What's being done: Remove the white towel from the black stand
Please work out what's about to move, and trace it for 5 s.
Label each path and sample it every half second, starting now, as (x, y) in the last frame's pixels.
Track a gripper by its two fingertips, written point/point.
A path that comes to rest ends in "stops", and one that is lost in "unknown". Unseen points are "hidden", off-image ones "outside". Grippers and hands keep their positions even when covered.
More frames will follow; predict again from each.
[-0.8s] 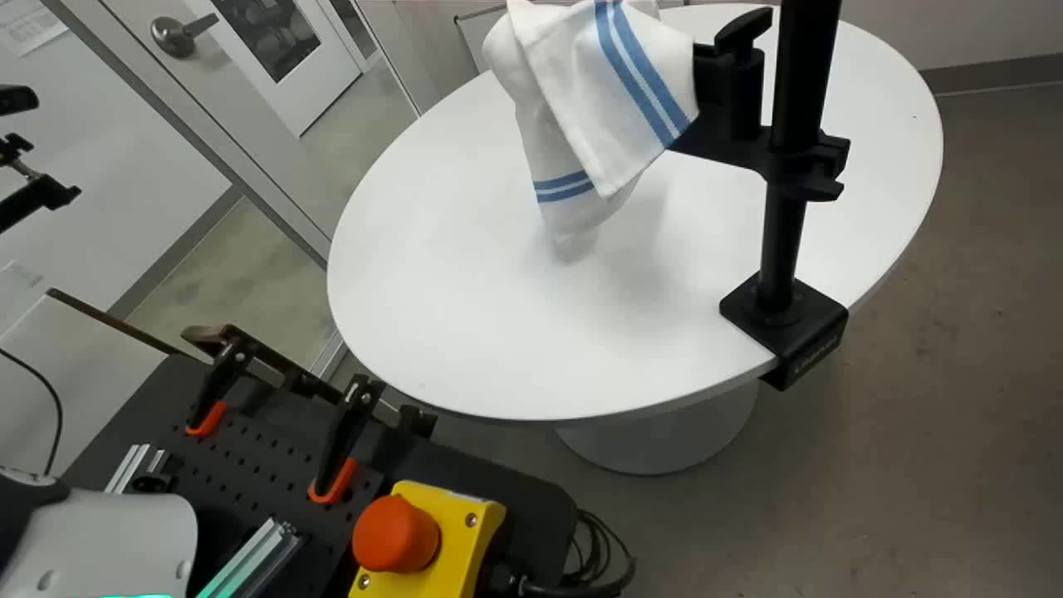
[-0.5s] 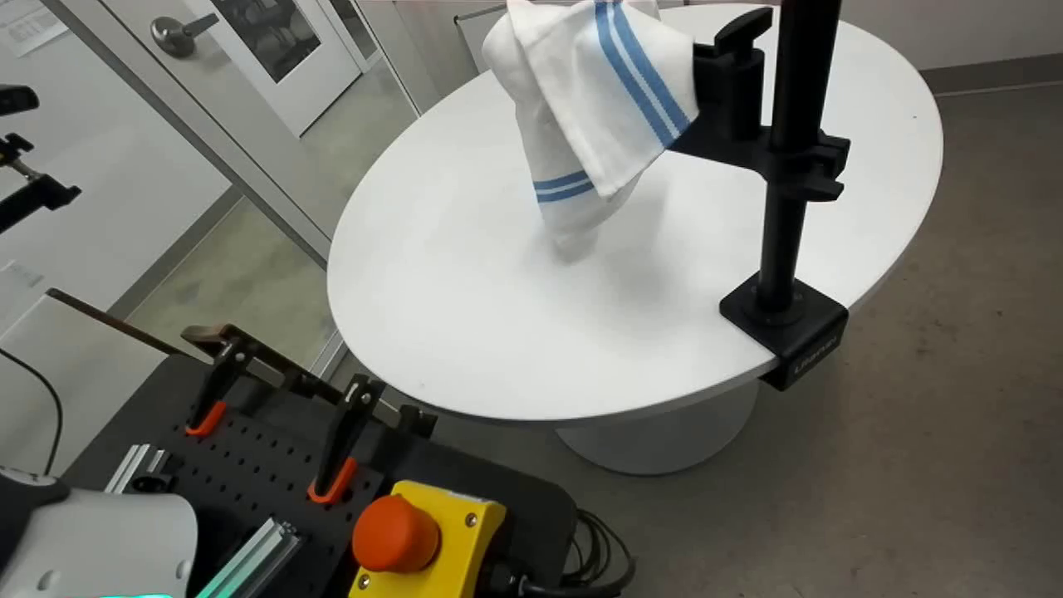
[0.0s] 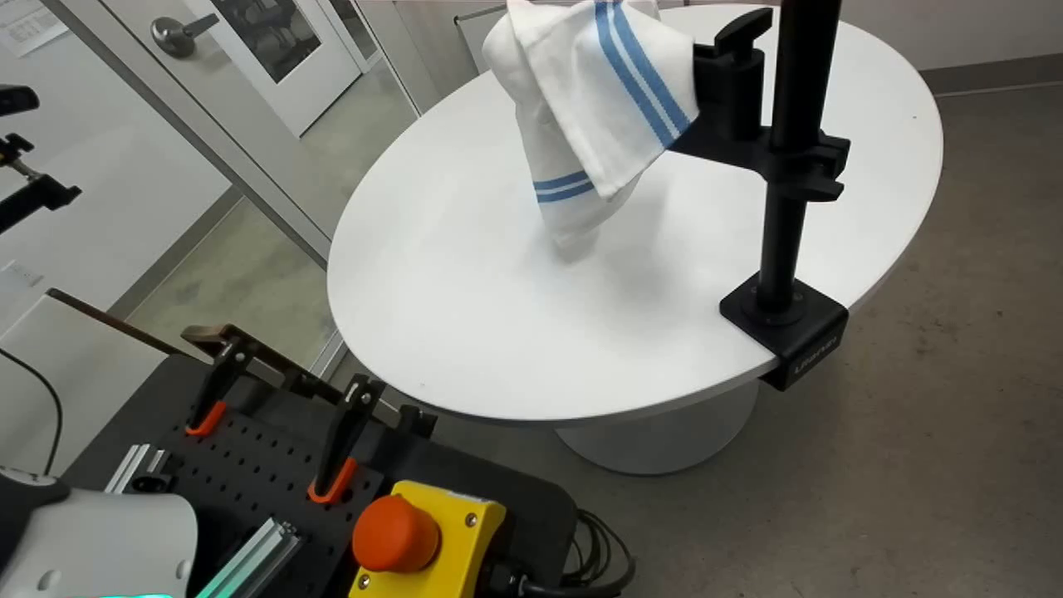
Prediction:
gripper: outside outside outside outside outside outside outside (566, 8)/(608, 0) (571, 20)/(611, 2) (578, 26)/(604, 8) (580, 24)/(588, 16)

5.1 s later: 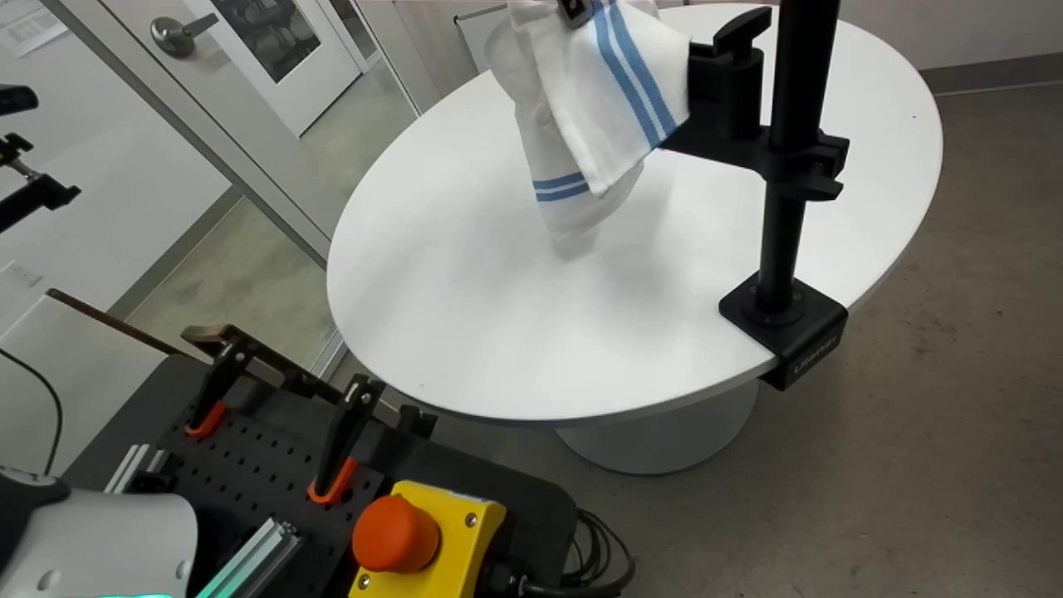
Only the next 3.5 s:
white towel with blue stripes: (585, 100) (530, 44) (385, 7) (298, 57) (337, 121) (374, 177) (410, 220) (446, 262)
gripper: (580, 23)/(585, 18) outside outside outside outside (316, 61)/(320, 58) (323, 56)/(319, 59) (329, 51)/(318, 60)

